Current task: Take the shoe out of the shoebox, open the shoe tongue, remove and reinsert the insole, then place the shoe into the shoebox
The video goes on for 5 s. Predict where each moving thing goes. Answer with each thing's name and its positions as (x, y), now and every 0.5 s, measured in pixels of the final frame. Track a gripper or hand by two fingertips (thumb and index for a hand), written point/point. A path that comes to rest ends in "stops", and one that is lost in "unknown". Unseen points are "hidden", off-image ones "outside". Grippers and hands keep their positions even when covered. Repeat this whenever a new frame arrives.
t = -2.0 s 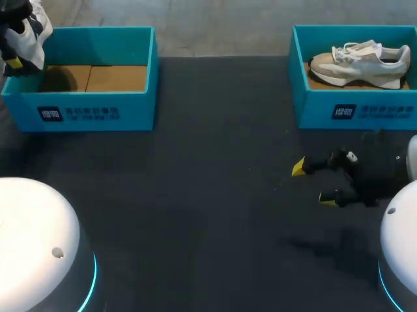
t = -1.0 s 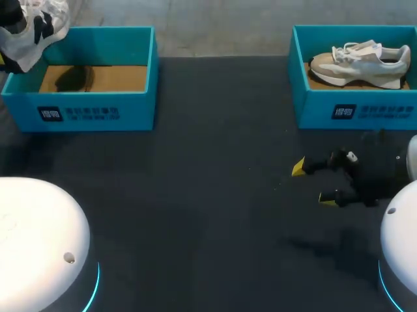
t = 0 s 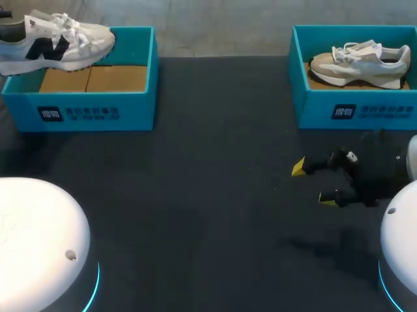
white sneaker with black logo: (53, 45) (61, 50) (69, 54) (76, 60) (81, 63) (86, 67) (89, 68) (85, 66) (82, 63) (80, 64) (83, 71)
robot's left gripper: outside outside (14, 54)/(6, 54) (26, 61)/(18, 61) (31, 63)/(23, 63) (40, 67)/(32, 67) (46, 71)/(39, 71) (43, 73)/(36, 73) (35, 65)/(28, 66) (32, 66)/(25, 67) (33, 73)/(26, 74)

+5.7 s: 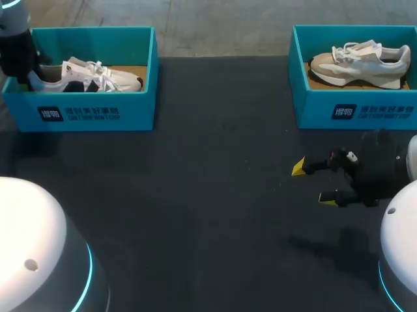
white sneaker with black logo: (86, 82) (88, 86) (90, 90) stops
robot's left gripper: (38, 88)/(31, 88) (42, 97)/(34, 97) (45, 101)/(37, 101) (55, 92)/(29, 93) (54, 78)/(23, 79) (46, 62)/(12, 66) (47, 61)/(13, 67) (52, 52)/(21, 66) (52, 58)/(21, 74) stops
robot's right gripper: (295, 173)/(318, 197) (295, 173)/(318, 197) (295, 173)/(318, 197) (295, 173)/(318, 197) (294, 173)/(318, 197) (294, 173)/(318, 197) (301, 169)/(326, 191) (355, 131)/(385, 151) (379, 108)/(411, 124) (381, 99)/(412, 116) (387, 74)/outside

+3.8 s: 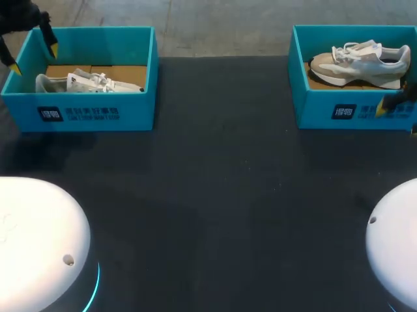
robot's right gripper: (378, 113)/(410, 130) (378, 106)/(410, 122) (390, 89)/outside (383, 53)/outside (382, 46)/(415, 56) (392, 47)/outside (399, 37)/outside (400, 37)/outside (400, 47)/outside (398, 50)/outside (396, 54)/(414, 56)

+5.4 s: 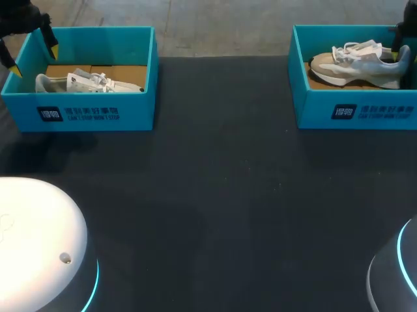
beige and white sneaker: (361, 66) (362, 66) (359, 65) (363, 55) (367, 45) (367, 35) (366, 29) (364, 26) (364, 23) (363, 23) (360, 22)
human hand: outside (78, 55)/(102, 61) (52, 67)/(68, 74) outside outside outside outside outside outside outside outside
robot's right gripper: (396, 59)/(413, 61) (394, 66)/(411, 68) (400, 67)/(406, 67) (403, 65)/(406, 65) (411, 49)/(415, 49) (413, 35)/(416, 35) (414, 24)/outside outside stops

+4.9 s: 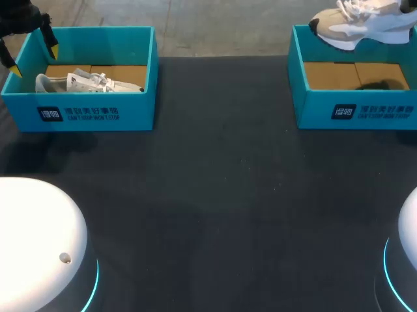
beige and white sneaker: (363, 22) (350, 24) (331, 42) (300, 66) (264, 98) (235, 131) (218, 159) (218, 167) (216, 170) (216, 179) (217, 187)
robot's right gripper: outside (407, 12)/(411, 12) (390, 26)/(395, 25) (362, 46)/(366, 45) (325, 76)/(330, 76) (301, 104)/(306, 103) (282, 131)/(286, 130) (280, 139)/(284, 138) (275, 144)/(278, 143) (270, 159)/(274, 158) (272, 165)/(275, 164)

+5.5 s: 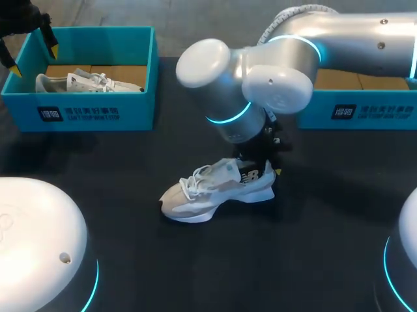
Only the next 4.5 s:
robot's right gripper: (274, 172)/(278, 172) (268, 172)/(285, 171) (255, 157)/(290, 156) (258, 154)/(295, 142) (262, 158)/(294, 138) (266, 153)/(294, 130) (290, 147)/(302, 115) (312, 150)/(314, 117) (314, 152)/(317, 118) (315, 152)/(317, 119)

